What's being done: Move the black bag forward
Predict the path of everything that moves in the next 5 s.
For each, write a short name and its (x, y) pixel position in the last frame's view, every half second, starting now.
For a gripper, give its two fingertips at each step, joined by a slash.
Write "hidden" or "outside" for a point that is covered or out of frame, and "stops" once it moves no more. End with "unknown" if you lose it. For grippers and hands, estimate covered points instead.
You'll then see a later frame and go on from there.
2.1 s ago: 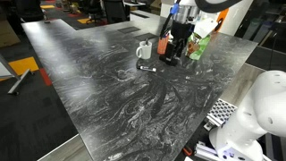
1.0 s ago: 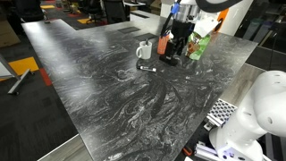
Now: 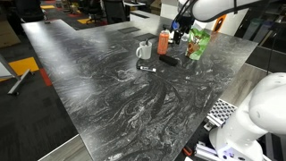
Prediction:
gripper: (186, 33)/(178, 43) (186, 31)/(178, 41) (196, 9)/(188, 22) (195, 1)/(191, 13) (188, 12)/(188, 23) (188, 16)/(188, 26) (183, 15)/(183, 25) (180, 16)/(180, 26) (178, 19)/(179, 28) stops

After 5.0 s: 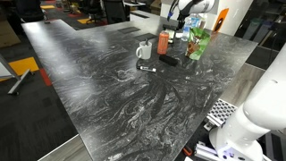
gripper: (178, 20)/(178, 29) (178, 21)/(178, 30) (177, 22)/(177, 30) (176, 18)/(174, 26) (176, 19)/(174, 26) (177, 22)/(177, 29) (174, 27)/(175, 33) (172, 29)/(173, 32) (172, 31)/(172, 31) (172, 34)/(172, 34) (171, 33)/(171, 33)

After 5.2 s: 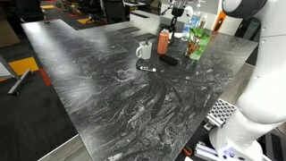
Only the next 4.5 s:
black bag with pale label: (167, 34) (165, 25) (170, 16) (172, 15) (169, 26) (167, 41) (167, 52) (167, 55) (167, 57) (167, 59)
gripper: (171, 31)/(171, 32) (169, 23)/(169, 23) (174, 13)/(174, 13) (177, 11)/(177, 11) (174, 22)/(174, 22) (172, 38)/(172, 38) (171, 48)/(171, 48) (168, 51)/(168, 51) (169, 50)/(168, 52) (172, 46)/(168, 51)

